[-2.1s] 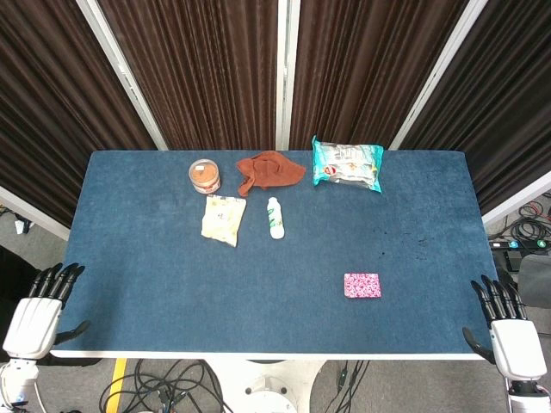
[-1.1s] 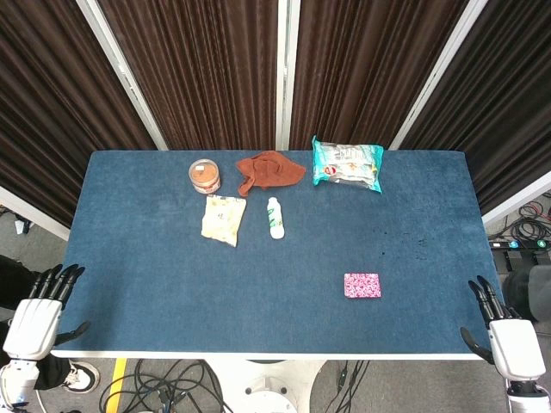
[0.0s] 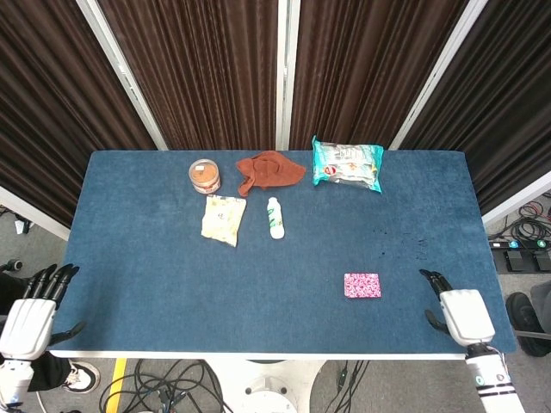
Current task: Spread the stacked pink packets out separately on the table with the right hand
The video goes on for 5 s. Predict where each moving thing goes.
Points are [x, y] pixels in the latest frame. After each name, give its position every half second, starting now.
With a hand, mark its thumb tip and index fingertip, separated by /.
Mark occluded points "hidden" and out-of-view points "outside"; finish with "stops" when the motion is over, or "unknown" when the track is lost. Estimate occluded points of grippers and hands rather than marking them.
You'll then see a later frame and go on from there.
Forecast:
left robot hand: [84, 323]/[79, 268] [79, 322]/[71, 266] [77, 322]/[69, 266] [75, 322]/[66, 267] [72, 321]/[62, 266] stops
right robot hand: [426, 311]/[419, 270] [391, 294]/[382, 262] [382, 298]/[371, 264] [374, 302]/[362, 267] [368, 299]/[356, 264] [366, 299]/[355, 268] [364, 299]/[354, 269] [364, 298]/[355, 269] [364, 297]/[356, 269] [365, 296]/[356, 268] [366, 291]/[357, 263]

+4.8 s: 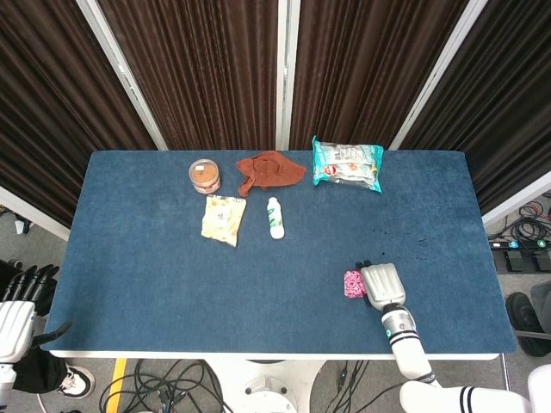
pink patterned packet: [362, 282] [361, 271] [345, 247] [335, 250] stops
left robot hand: [71, 322]/[59, 267] [70, 322]/[57, 267] [65, 322]/[52, 266] [57, 322]/[41, 266] [55, 323]/[40, 266] [60, 324]/[46, 268] stops
right robot hand: [366, 294]/[356, 267] [363, 283]/[354, 255] [348, 259]/[337, 231] [337, 262]/[325, 235] [337, 264]/[322, 229] [366, 286]/[354, 246] [372, 299]/[358, 263] [367, 299]/[353, 266] stops

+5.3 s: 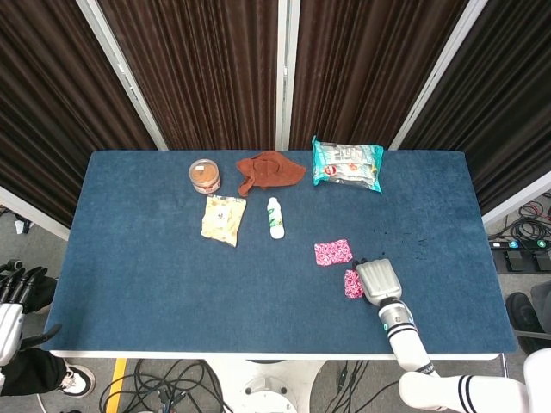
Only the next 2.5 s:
pink patterned packet: [363, 282] [373, 267] [382, 252] stops
right robot hand: [364, 294]/[354, 265] [374, 280]/[365, 250] [383, 266]/[374, 235] [383, 265]/[372, 228] [393, 272]/[384, 223] [406, 275]/[401, 228]

